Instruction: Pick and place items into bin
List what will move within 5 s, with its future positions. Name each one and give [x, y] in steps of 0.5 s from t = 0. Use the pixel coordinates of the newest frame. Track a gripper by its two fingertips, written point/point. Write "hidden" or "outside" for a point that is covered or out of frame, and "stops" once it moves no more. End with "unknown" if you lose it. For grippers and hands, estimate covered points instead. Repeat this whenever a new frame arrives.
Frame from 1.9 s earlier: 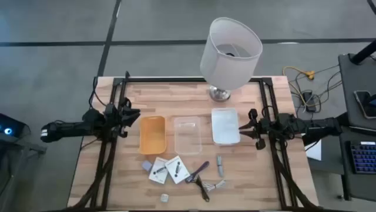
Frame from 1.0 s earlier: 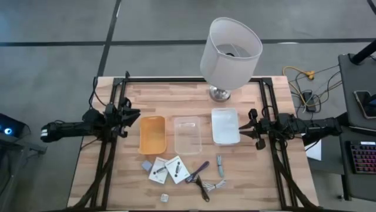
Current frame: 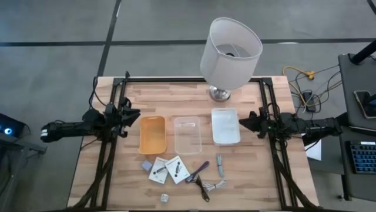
robot's left gripper: [142, 112]/[142, 114] [142, 111]/[142, 114] [137, 109]/[136, 111] [129, 96]/[129, 98] [153, 116]/[152, 118] [167, 134]/[167, 136] [166, 153]/[167, 157] [163, 179]/[163, 179] [173, 176]/[173, 176] [168, 171]/[168, 171] [167, 171]/[167, 172]
robot's right gripper: [238, 122]/[238, 121] [243, 125]/[242, 125] [232, 127]/[233, 126] [223, 137]/[226, 135] [222, 149]/[225, 146] [215, 149]/[218, 145] [211, 157]/[216, 151] [203, 166]/[206, 160] [189, 175]/[193, 170] [187, 177]/[191, 173] [185, 177]/[189, 173]

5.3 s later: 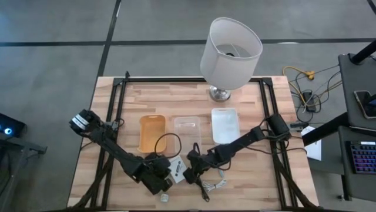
robot's left gripper: [171, 170]/[171, 171] [174, 174]/[174, 174] [173, 177]/[173, 177] [171, 178]/[171, 178] [167, 177]/[167, 177] [168, 177]/[168, 177] [166, 178]/[166, 178] [168, 177]/[168, 177] [174, 174]/[174, 174] [181, 170]/[181, 170] [180, 170]/[180, 170]

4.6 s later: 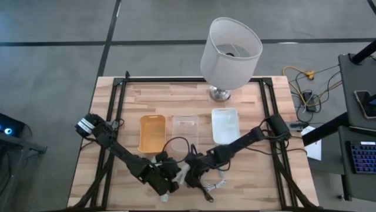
robot's left gripper: [181, 170]/[181, 170] [180, 170]/[180, 170] [180, 170]/[180, 171] [180, 171]/[180, 171] [183, 172]/[183, 172] [175, 174]/[175, 174] [176, 177]/[176, 177] [173, 177]/[173, 177] [175, 176]/[175, 176] [178, 170]/[178, 171] [173, 172]/[173, 173]
robot's right gripper: [185, 178]/[188, 173] [185, 174]/[188, 169] [183, 171]/[187, 167] [183, 171]/[188, 168] [186, 166]/[191, 164] [189, 171]/[194, 169] [188, 171]/[193, 168] [182, 167]/[187, 165] [180, 170]/[186, 168] [182, 170]/[183, 170] [182, 171]/[183, 171]

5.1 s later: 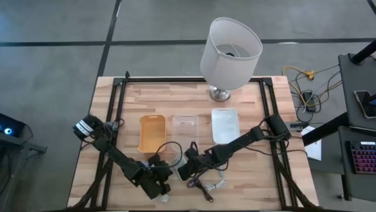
white product box: [182, 167] [194, 154] [209, 133] [228, 127] [228, 131] [225, 131] stops
robot's left gripper: [172, 173]/[173, 173] [175, 168]/[175, 168] [170, 156]/[170, 156] [167, 152]/[167, 152] [168, 149]/[168, 149] [168, 147]/[168, 147] [168, 147]/[168, 147] [154, 163]/[155, 166] [148, 171]/[148, 172] [150, 167]/[150, 168] [147, 166]/[148, 166]
robot's right gripper: [183, 171]/[183, 171] [195, 160]/[197, 160] [207, 137]/[209, 137] [227, 133]/[228, 134] [223, 128]/[226, 128] [226, 127]/[230, 127] [221, 143]/[223, 139] [198, 162]/[202, 156] [186, 169]/[190, 164] [181, 171]/[185, 166] [182, 171]/[185, 166]

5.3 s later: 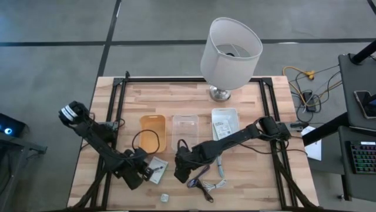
white product box: [156, 170] [158, 171] [165, 173] [168, 175] [168, 176] [168, 177] [167, 178] [166, 178] [166, 178] [167, 176] [169, 172]
robot's left gripper: [146, 165]/[146, 165] [148, 169]/[148, 169] [155, 174]/[155, 175] [161, 175]/[162, 175] [161, 177]/[161, 178] [158, 179]/[158, 179] [157, 179]/[158, 179] [156, 179]/[157, 179] [156, 178]/[157, 178] [161, 175]/[162, 175] [165, 175]/[165, 176]
robot's right gripper: [182, 171]/[185, 166] [176, 173]/[179, 169] [178, 178]/[182, 174] [178, 175]/[181, 171] [177, 178]/[178, 177] [173, 181]/[175, 178] [171, 179]/[175, 175] [169, 179]/[173, 175] [166, 177]/[170, 172] [166, 176]/[170, 172] [170, 174]/[171, 173]

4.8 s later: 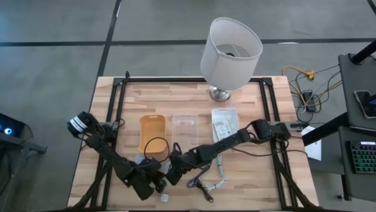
white product box: [168, 174] [171, 169] [199, 145] [226, 129] [225, 131] stops
robot's left gripper: [164, 175]/[165, 176] [163, 174]/[163, 174] [163, 172]/[164, 172] [163, 167]/[163, 167] [164, 164]/[164, 164] [164, 156]/[166, 158] [163, 154]/[165, 157] [161, 159]/[162, 162] [154, 166]/[155, 169] [136, 166]/[134, 175] [138, 159]/[134, 168]
robot's right gripper: [170, 174]/[172, 172] [175, 170]/[176, 169] [199, 152]/[201, 151] [227, 133]/[228, 133] [224, 130]/[225, 130] [222, 132]/[227, 131] [227, 128]/[233, 124] [220, 146]/[224, 139] [213, 164]/[213, 156] [216, 168]/[216, 159] [221, 171]/[221, 162]

